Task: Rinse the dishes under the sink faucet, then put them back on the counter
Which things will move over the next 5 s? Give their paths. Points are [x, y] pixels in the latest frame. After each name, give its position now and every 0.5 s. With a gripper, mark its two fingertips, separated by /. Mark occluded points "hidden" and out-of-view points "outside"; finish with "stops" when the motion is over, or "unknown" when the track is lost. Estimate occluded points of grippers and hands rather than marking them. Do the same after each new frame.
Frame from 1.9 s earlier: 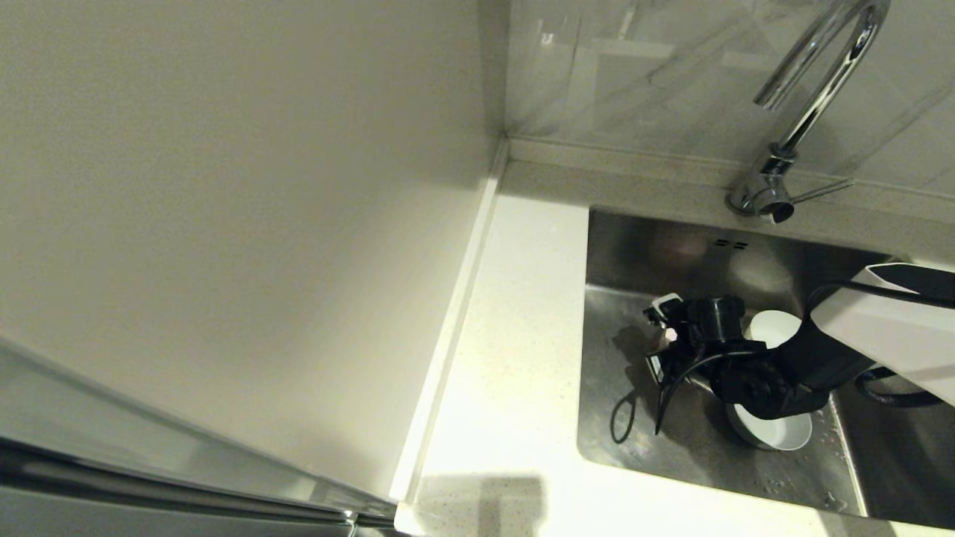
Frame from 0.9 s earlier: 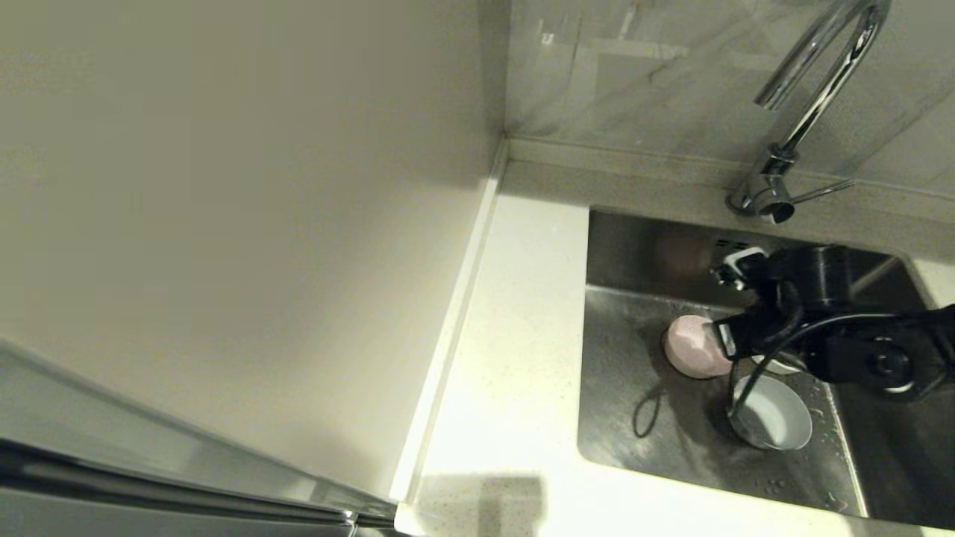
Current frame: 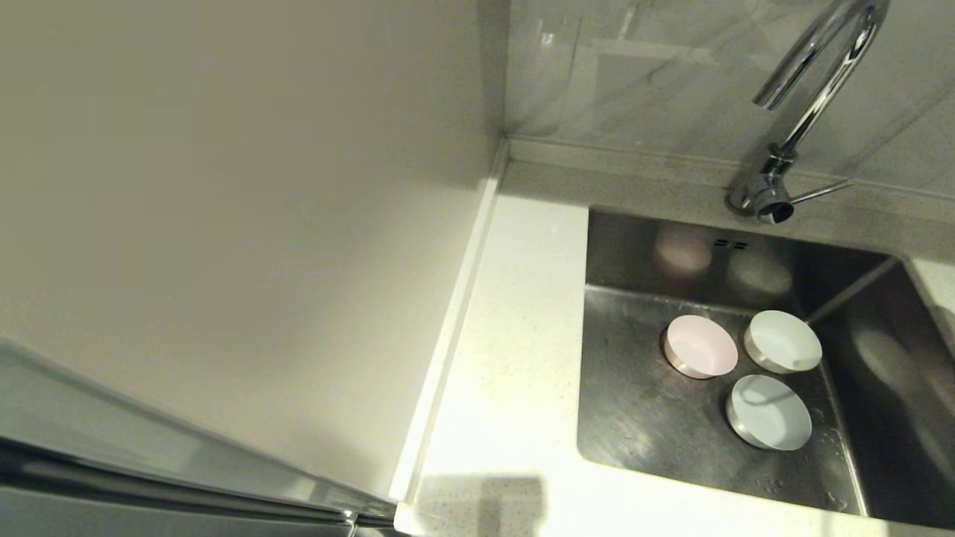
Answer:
robot's right gripper: outside outside [902, 179]/[904, 180] [879, 141]/[881, 141] [870, 155]/[872, 155] [854, 169]/[855, 169] [841, 179]/[843, 179] [849, 193]/[851, 193] [947, 159]/[949, 159] outside outside

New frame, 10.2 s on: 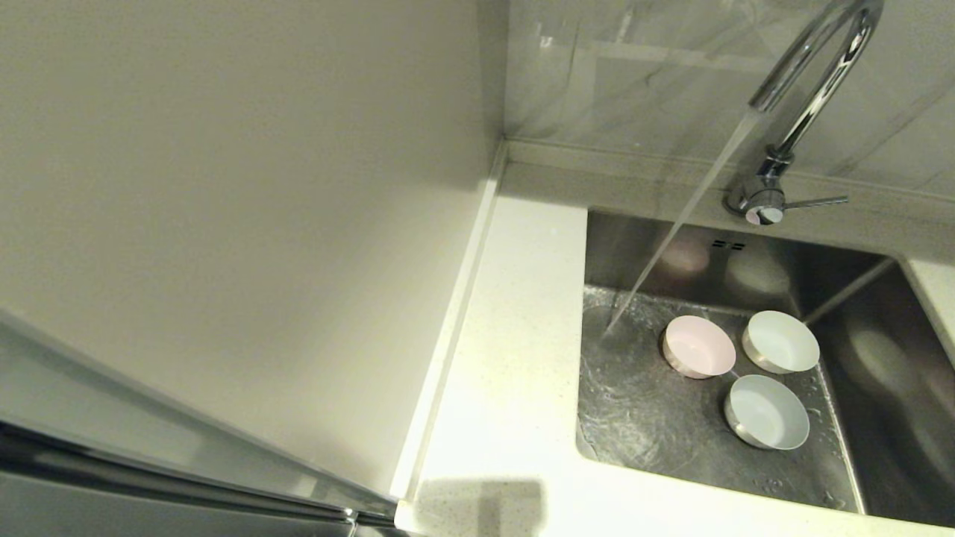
robot's right gripper: outside outside outside outside outside outside outside [936, 226]/[938, 228] [913, 236]/[915, 238] [889, 237]/[890, 239] [856, 221]/[857, 223]

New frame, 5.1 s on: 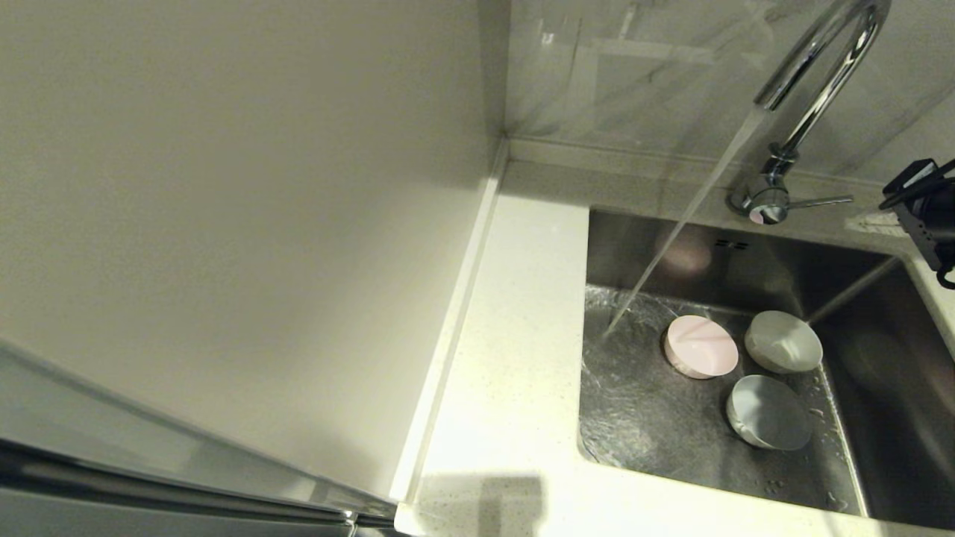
robot's right gripper: [854, 222]/[855, 223] [841, 212]/[842, 213] [828, 208]/[829, 209] [827, 188]/[828, 190] [844, 164]/[844, 166] [856, 181]/[857, 183] [847, 202]/[849, 203] [833, 210]/[834, 211] [821, 199]/[823, 200] [819, 201]/[820, 202] [826, 187]/[827, 188]

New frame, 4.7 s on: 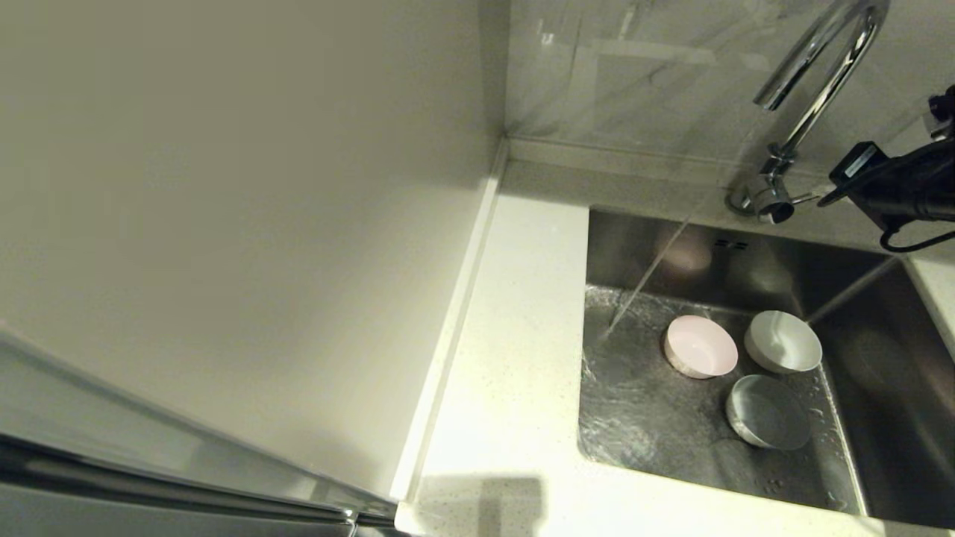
robot's right gripper: [822, 188]/[823, 189] [837, 190]/[838, 191] [902, 187]/[903, 188] [899, 365]/[901, 366] [852, 386]/[854, 386] [812, 374]/[832, 370] [777, 349]/[822, 331] [753, 331]/[802, 309] [746, 340]/[796, 318] [746, 336]/[797, 315] [742, 346]/[793, 325]

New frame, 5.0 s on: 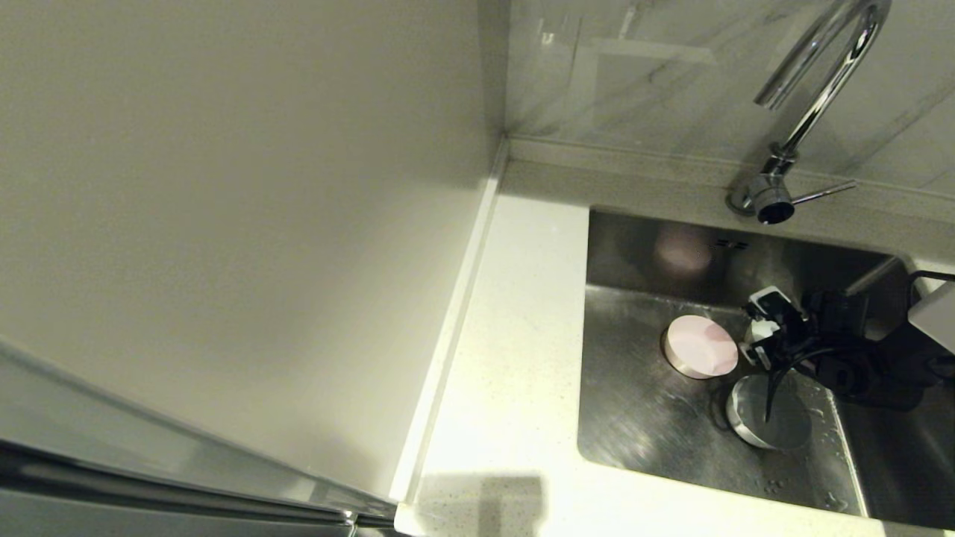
white bowl: [780, 342] [783, 339] [800, 327] [844, 309] [922, 276] hidden hidden hidden hidden hidden hidden
robot's right gripper: [742, 346]/[793, 325] [745, 345]/[782, 330] [769, 334]/[770, 333] [809, 312]/[811, 312] [893, 282]/[895, 282] outside outside outside [953, 263]/outside [829, 266]/[899, 263] [765, 333]/[828, 330]

